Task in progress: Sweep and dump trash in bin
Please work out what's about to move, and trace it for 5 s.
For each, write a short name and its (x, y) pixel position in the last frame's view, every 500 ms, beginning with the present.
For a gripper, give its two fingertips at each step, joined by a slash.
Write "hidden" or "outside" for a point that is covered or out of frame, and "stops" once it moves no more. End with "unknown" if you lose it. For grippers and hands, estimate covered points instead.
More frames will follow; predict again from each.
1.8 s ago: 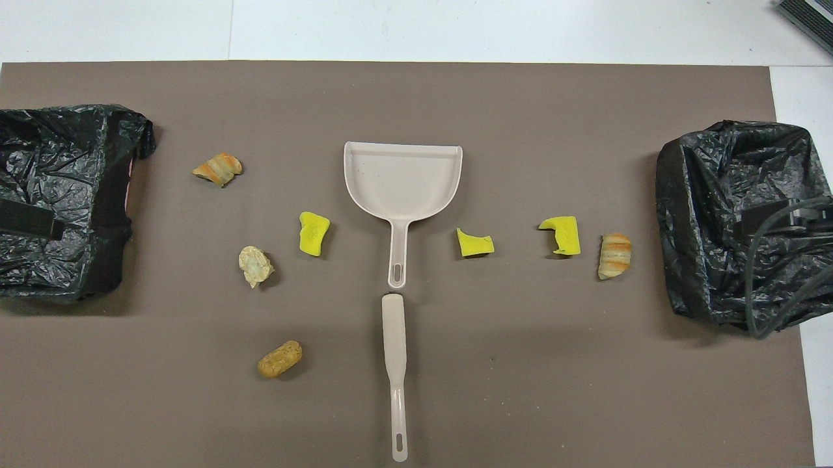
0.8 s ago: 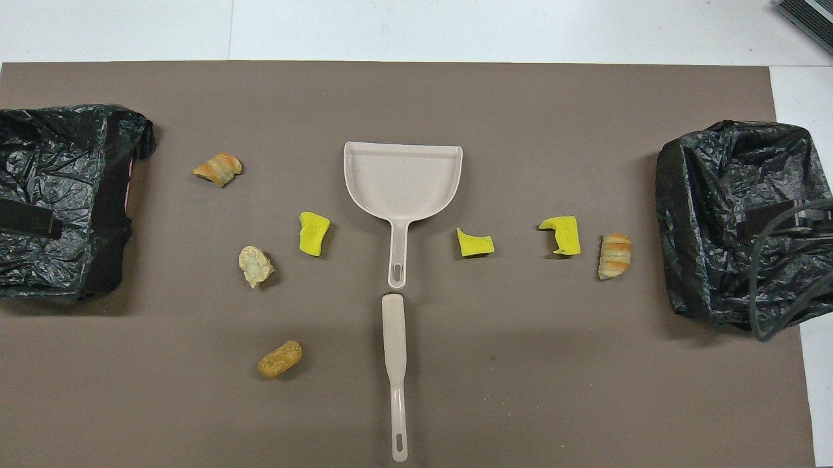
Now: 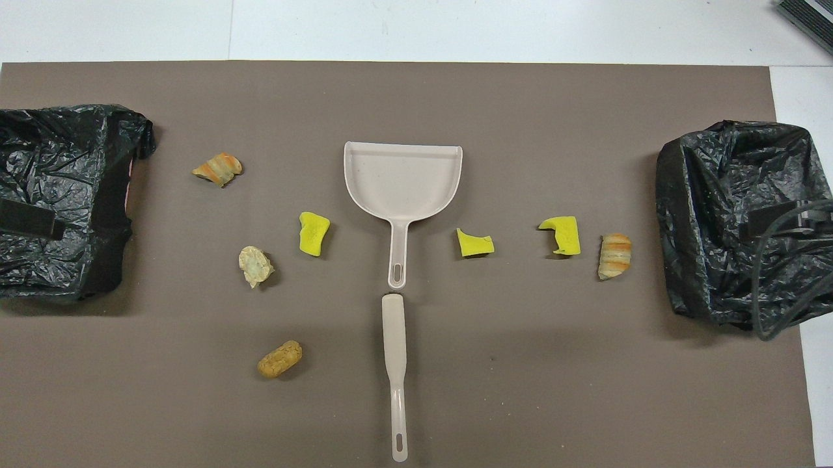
beige hand brush: (396, 373) (396, 373) (396, 373) (396, 373) (396, 373) (396, 373) (396, 373) (396, 373) (396, 373) (368, 377) (292, 356)
robot's left gripper: (52, 229)/outside (71, 230)/outside (149, 265)/(75, 249) (276, 327)/(207, 312) (371, 365)/(310, 357) (421, 392)/(368, 387) (416, 402)/(368, 398) (417, 412)/(378, 409) (404, 414)/(385, 414) (376, 421)/(362, 419) (294, 407)/(278, 404)
robot's right gripper: (820, 239)/(747, 234) (821, 240)/(748, 235) (821, 241)/(748, 235) (815, 240)/(743, 235) (759, 227)/(691, 227) (688, 196)/(624, 199) (588, 189)/(531, 190) (496, 204)/(443, 197) (441, 221)/(392, 211) (431, 241)/(387, 232) (416, 247)/(392, 244)

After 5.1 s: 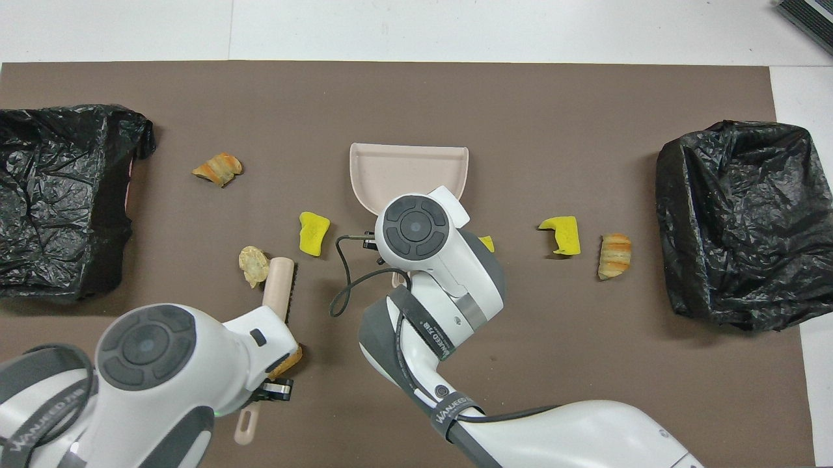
beige dustpan: (409, 198) (428, 184) (461, 184) (474, 197) (476, 210) (470, 223) (455, 246) (446, 258) stops
beige hand brush: (264, 347) (203, 278) (171, 210) (162, 181) (161, 183) (168, 208) (200, 245) (207, 275) (190, 298) (201, 320) (264, 296)
striped croissant piece: (219, 169) (219, 169) (219, 169) (219, 169) (223, 172) (234, 181) (269, 210) (294, 231) (294, 231) (295, 231) (298, 226)
pale croissant chunk: (256, 265) (256, 265) (256, 265) (256, 265) (256, 265) (256, 265) (256, 265) (265, 278) (265, 278) (269, 277) (294, 272)
robot's left gripper: (266, 392)/(250, 390) (190, 321)/(174, 319) (164, 244)/(150, 241) (147, 213)/(133, 209) (136, 215)/(122, 208) (136, 238)/(124, 231) (181, 281)/(170, 274) (185, 310)/(173, 304) (182, 338)/(166, 338) (209, 356)/(193, 360) (276, 328)/(262, 331)
robot's right gripper: (412, 247)/(396, 245) (439, 241)/(421, 241) (513, 234)/(496, 242) (546, 227)/(536, 242) (551, 225)/(544, 241) (547, 218)/(543, 236) (520, 237)/(520, 254) (510, 245)/(510, 262) stops

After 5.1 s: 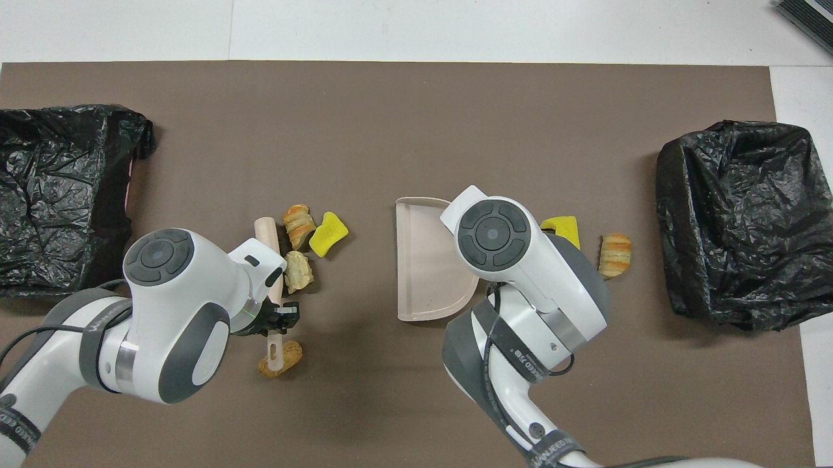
beige dustpan: (445, 259) (445, 259) (445, 259) (445, 259) (445, 259) (443, 249) (440, 257) (436, 263) (433, 264) (426, 264) (424, 265)
beige hand brush: (272, 292) (334, 301) (383, 307) (336, 335) (268, 378) (241, 404) (261, 411) (278, 371) (295, 326) (328, 295) (364, 280)
striped croissant piece: (298, 225) (357, 222) (347, 212) stops
pale croissant chunk: (297, 272) (368, 270) (411, 287) (418, 291) (418, 291) (413, 281) (409, 289) (407, 295) (405, 297) (402, 298) (410, 298)
yellow sponge piece: (328, 234) (383, 236) (382, 251) (381, 255) (381, 255) (378, 246) (375, 248) (373, 250) (371, 252) (376, 251) (391, 250)
brown oblong nugget: (280, 359) (280, 359) hidden hidden (280, 359) (280, 359) (280, 359) (292, 338) (312, 299) (347, 280) (386, 274)
robot's left gripper: (283, 326)/(270, 328) (337, 341)/(323, 339) (385, 349)/(372, 345) (336, 382)/(320, 380) (277, 409)/(261, 414) (253, 452)/(237, 461) (294, 434)/(282, 445) (315, 391)/(305, 402) (334, 338)/(326, 349) (367, 297)/(358, 308) (394, 314)/(383, 321)
robot's right gripper: (509, 245)/(509, 263) (509, 245)/(509, 263) (509, 245)/(509, 263) (509, 245)/(509, 263) (508, 245)/(508, 263) (509, 240)/(508, 257) (506, 246)/(504, 263) (498, 252)/(498, 269) stops

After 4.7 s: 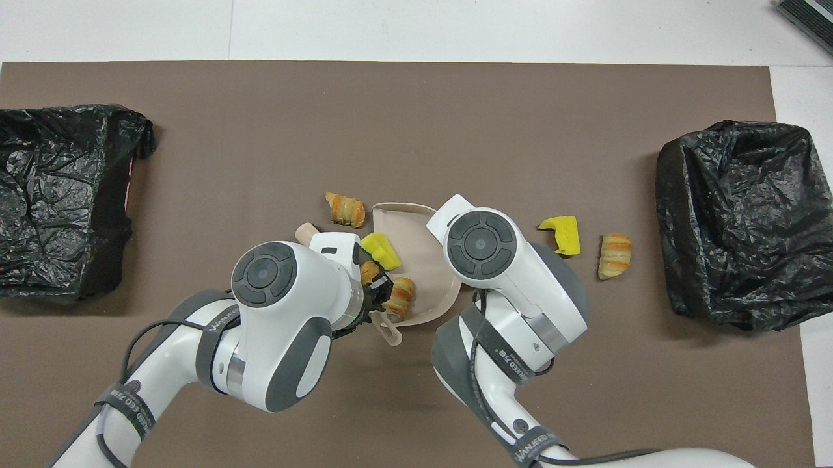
beige dustpan: (422, 264) (427, 267) (433, 274) (434, 277) (435, 284) (436, 286) (433, 286) (430, 286) (427, 285) (419, 280) (409, 273)
beige hand brush: (346, 282) (378, 278) (369, 271) (306, 234) (283, 243) (333, 281) (369, 306) (367, 326) (334, 351) (335, 393) (359, 422)
striped croissant piece: (345, 209) (345, 209) (345, 209) (345, 209) (346, 210) (379, 231) (404, 247) (416, 254) (414, 253) (406, 247) (398, 242)
pale croissant chunk: (400, 298) (419, 299) (424, 308) (425, 310) (426, 317) (428, 320) (433, 322) (434, 322) (432, 321) (421, 315) (407, 311)
yellow sponge piece: (380, 251) (401, 249) (410, 254) (410, 254) (407, 260) (409, 262) (424, 270) (433, 274) (432, 272) (423, 268) (413, 264)
brown oblong nugget: (367, 274) (402, 275) (409, 285) (408, 286) (409, 293) (411, 295) (422, 300) (424, 300) (420, 297) (410, 290) (398, 285)
robot's left gripper: (380, 305)/(370, 315) (406, 309)/(394, 316) (400, 311)/(386, 315) (312, 275)/(299, 275) (269, 281)/(257, 277) (315, 320)/(304, 313) (349, 364)/(339, 355) (345, 372)/(332, 365) (332, 388)/(317, 386) (341, 439)/(326, 439) outside
robot's right gripper: (490, 250)/(490, 267) (495, 257)/(495, 274) (503, 267)/(503, 284) (504, 268)/(503, 285) (504, 273)/(504, 290) (505, 275)/(505, 292) (502, 272)/(502, 289) (500, 271)/(500, 288) (498, 270)/(498, 287) (487, 264)/(487, 281) (478, 264)/(478, 281)

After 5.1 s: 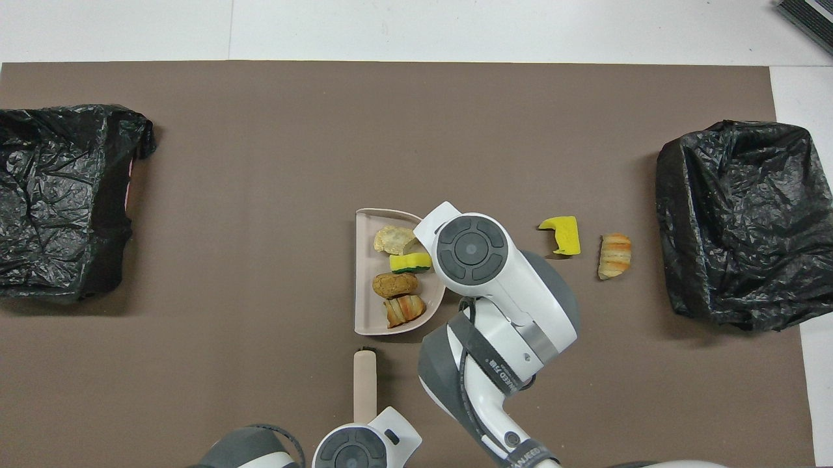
beige dustpan: (406, 272) (440, 251) (495, 231) (597, 216) (742, 219) (818, 222) (826, 230) (828, 226) (828, 197) (815, 190) (768, 193)
beige hand brush: (366, 430) (376, 433) (382, 435) (382, 435) (380, 432) stops
striped croissant piece: (396, 241) (429, 217) (483, 195) (581, 178) (725, 181) (810, 186) (807, 198) (785, 197) (788, 198) (790, 199) hidden
pale croissant chunk: (404, 309) (441, 292) (496, 276) (591, 263) (728, 267) (814, 269) (807, 280) (772, 289) stops
yellow sponge piece: (410, 263) (446, 240) (503, 219) (600, 204) (742, 208) (824, 212) (826, 227) (819, 245) (809, 274) (803, 290) (803, 290)
brown oblong nugget: (394, 283) (430, 265) (486, 246) (584, 231) (725, 234) (811, 238) (809, 248) (789, 250) (790, 246) (790, 243) hidden
robot's left gripper: outside outside outside outside outside (395, 465)/(357, 466) (379, 381)/(326, 378) (280, 295)/(221, 288) (183, 269)/(112, 259) (145, 247)/(70, 236) (116, 241)/(42, 229)
robot's right gripper: (475, 262)/(474, 279) (502, 236)/(503, 253) (574, 214)/(576, 233) (682, 199)/(684, 218) outside outside outside outside outside outside outside

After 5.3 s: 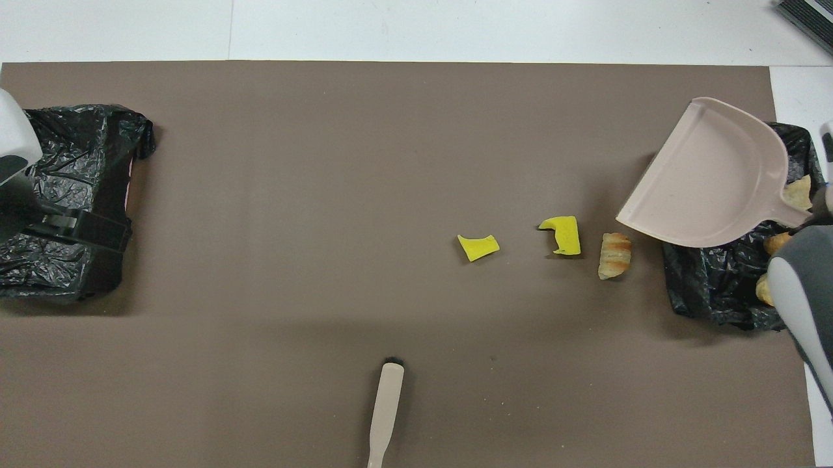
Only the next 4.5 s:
beige dustpan: (718, 178) (603, 188) (498, 202) (429, 214) (409, 207) (408, 199) stops
robot's left gripper: (118, 242)/(44, 229) (119, 251)/(46, 236) (116, 253)/(43, 237) (113, 252)/(41, 237) (103, 240)/(29, 226) (95, 236)/(19, 223) (91, 236)/(15, 223) (91, 242)/(14, 228) (83, 244)/(6, 232) (84, 243)/(7, 233)
robot's right gripper: (814, 217)/(800, 234) (652, 248)/(634, 257) (523, 265)/(504, 267) (430, 276)/(412, 275) (410, 264)/(394, 262) (416, 251)/(399, 250) (433, 250)/(390, 247) (439, 280)/(387, 277) (419, 359)/(366, 356) (405, 438)/(352, 433)

